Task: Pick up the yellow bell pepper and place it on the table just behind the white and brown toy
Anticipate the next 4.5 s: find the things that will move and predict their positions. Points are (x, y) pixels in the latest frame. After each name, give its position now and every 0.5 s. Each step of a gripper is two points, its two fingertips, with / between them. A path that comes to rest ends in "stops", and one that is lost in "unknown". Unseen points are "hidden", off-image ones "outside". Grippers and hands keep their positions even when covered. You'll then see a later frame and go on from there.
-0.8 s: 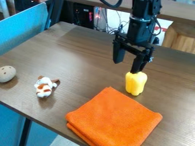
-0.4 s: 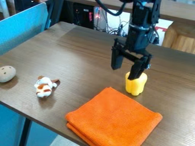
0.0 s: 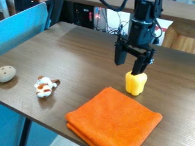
yellow bell pepper: (136, 83) (136, 83) (132, 81) (129, 80) (109, 74) (83, 67) (58, 60) (48, 58) (47, 60) (47, 62)
black robot gripper: (119, 64)/(136, 74) (124, 67)/(140, 76) (126, 69)/(135, 74) (127, 70)/(132, 72) (106, 64)/(111, 66) (81, 57)/(85, 59) (55, 50)/(59, 52) (42, 46)/(49, 48) (37, 43)/(49, 47) (33, 41)/(49, 46)

